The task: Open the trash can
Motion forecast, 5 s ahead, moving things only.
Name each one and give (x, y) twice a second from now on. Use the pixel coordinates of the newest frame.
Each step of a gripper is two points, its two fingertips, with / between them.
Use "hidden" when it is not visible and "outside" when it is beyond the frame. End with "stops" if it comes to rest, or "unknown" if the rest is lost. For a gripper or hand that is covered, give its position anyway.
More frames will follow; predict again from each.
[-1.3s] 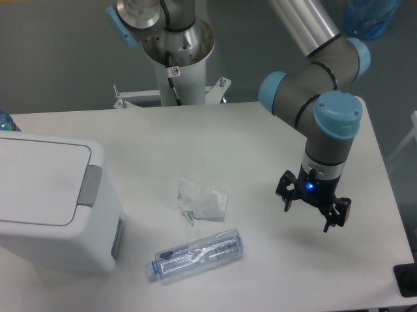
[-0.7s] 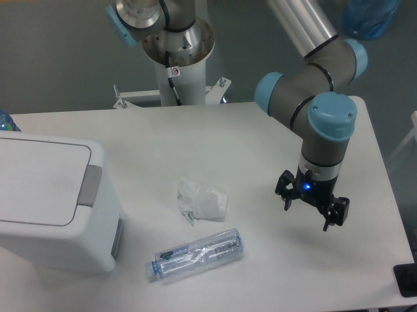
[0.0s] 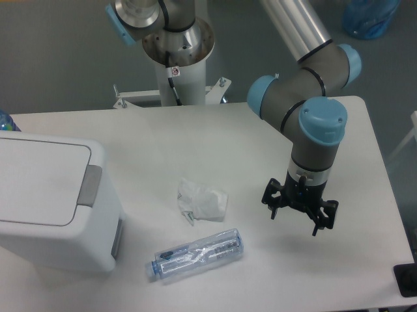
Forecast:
gripper: (311, 243)/(272, 228) (293, 266)/(249, 258) (223, 267)/(173, 255) (174, 247)/(121, 231) (149, 222)/(98, 205) (135, 223)/(86, 205) (133, 222)/(85, 205) (134, 224)/(86, 206) (134, 225)/(86, 207) (194, 231)/(141, 217) (306, 251)/(258, 242)

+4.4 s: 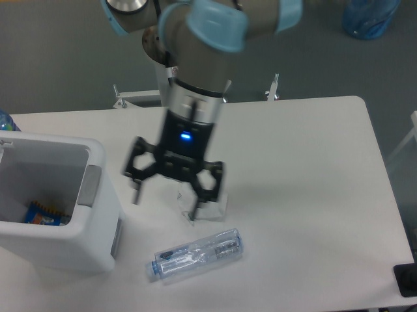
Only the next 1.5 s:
gripper: (178, 229)/(125, 214) (299, 250)/(251, 242) (329, 248)/(285, 238) (337, 243)/(293, 233)

